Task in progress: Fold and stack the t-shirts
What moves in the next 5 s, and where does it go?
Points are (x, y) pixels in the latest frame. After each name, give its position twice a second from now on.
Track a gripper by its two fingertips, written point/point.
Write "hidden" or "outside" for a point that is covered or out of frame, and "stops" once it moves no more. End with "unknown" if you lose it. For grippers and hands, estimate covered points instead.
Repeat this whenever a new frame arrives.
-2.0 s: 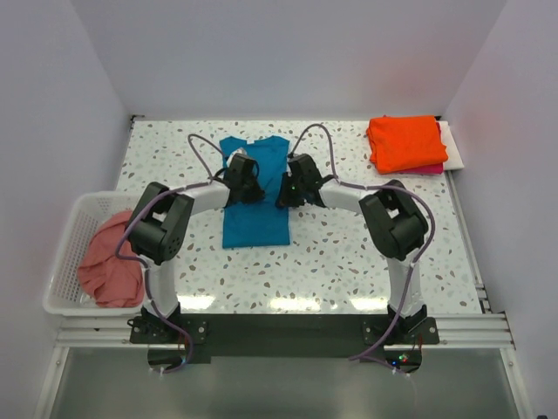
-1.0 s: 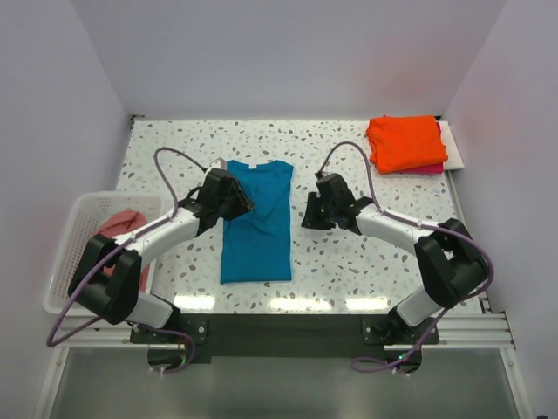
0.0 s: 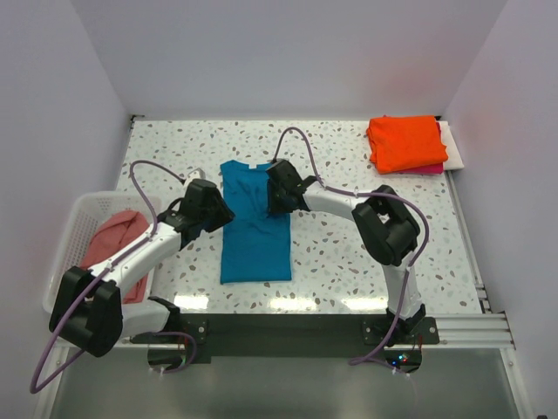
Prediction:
robot's left gripper: (224, 220)/(233, 215) (224, 222)/(233, 217) (224, 223)/(233, 218) (224, 223)/(233, 218) (220, 220)/(229, 215) (217, 225)/(227, 219) (228, 214)/(235, 211) (249, 183)/(255, 181) (247, 191)/(252, 190) (233, 203)/(238, 202) (223, 202)/(228, 200)
robot's right gripper: (269, 210)/(275, 210) (269, 208)/(271, 208) (262, 207)/(267, 206) (263, 204)/(263, 204) (242, 214)/(242, 214) (233, 221)/(243, 218) (263, 191)/(269, 191) (268, 206)/(272, 206) (270, 211)/(274, 212) (271, 210)/(275, 210) (273, 208)/(276, 208)

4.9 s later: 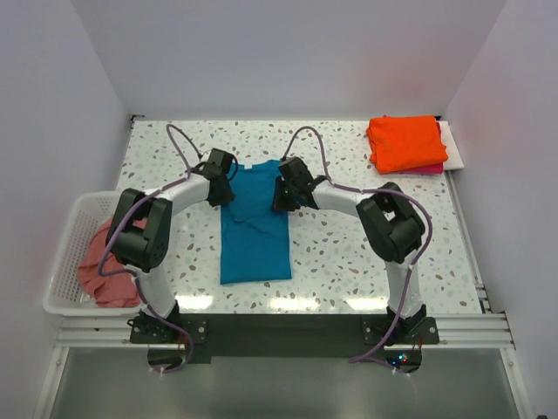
teal t-shirt: (255, 223) (269, 217) (269, 216) (269, 216) (269, 216) (269, 216) (272, 235) (272, 221) (272, 208) (271, 198) (271, 197)
robot's left gripper: (222, 202)/(228, 201) (221, 207)/(234, 202) (230, 252)/(244, 248) (229, 276)/(243, 270) (234, 275)/(243, 271) (241, 273)/(241, 273) (240, 291)/(240, 291) (242, 253)/(242, 253) (241, 189)/(241, 189) (234, 169)/(248, 163) (261, 188)/(264, 188)
robot's right gripper: (273, 208)/(276, 208) (280, 203)/(294, 204) (302, 232)/(322, 233) (303, 265)/(318, 268) (295, 268)/(306, 273) (302, 271)/(302, 271) (306, 291)/(306, 291) (310, 251)/(310, 251) (299, 183)/(299, 183) (294, 163)/(317, 166) (294, 190)/(316, 193)

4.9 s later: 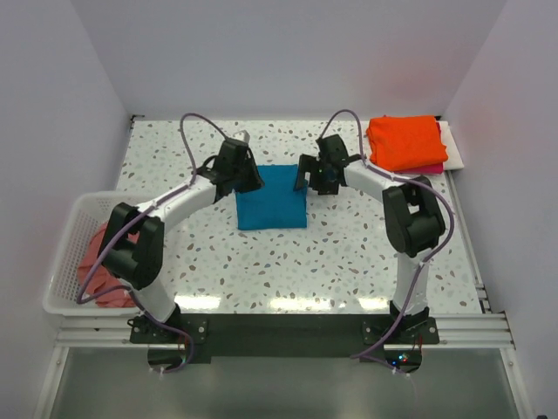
teal t-shirt: (271, 197) (271, 197) (280, 197) (322, 173) (353, 152) (373, 138) (385, 132) (395, 131) (401, 137) stops
robot's left gripper: (259, 184)/(262, 183) (268, 213)/(269, 212) (267, 174)/(269, 174) (248, 179)/(250, 179) (241, 184)/(243, 184) (244, 192)/(246, 192) (246, 193)/(248, 193) (249, 195)/(250, 195) (251, 197)/(253, 197) (245, 193)/(248, 193) (223, 214)/(232, 214)
robot's right gripper: (295, 189)/(317, 193) (286, 195)/(295, 196) (302, 193)/(303, 193) (339, 154)/(340, 154) (365, 131)/(365, 131) (383, 105)/(383, 104) (395, 107)/(395, 107) (418, 115)/(419, 115) (414, 124)/(443, 120) (363, 138)/(394, 143) (328, 202)/(357, 203)

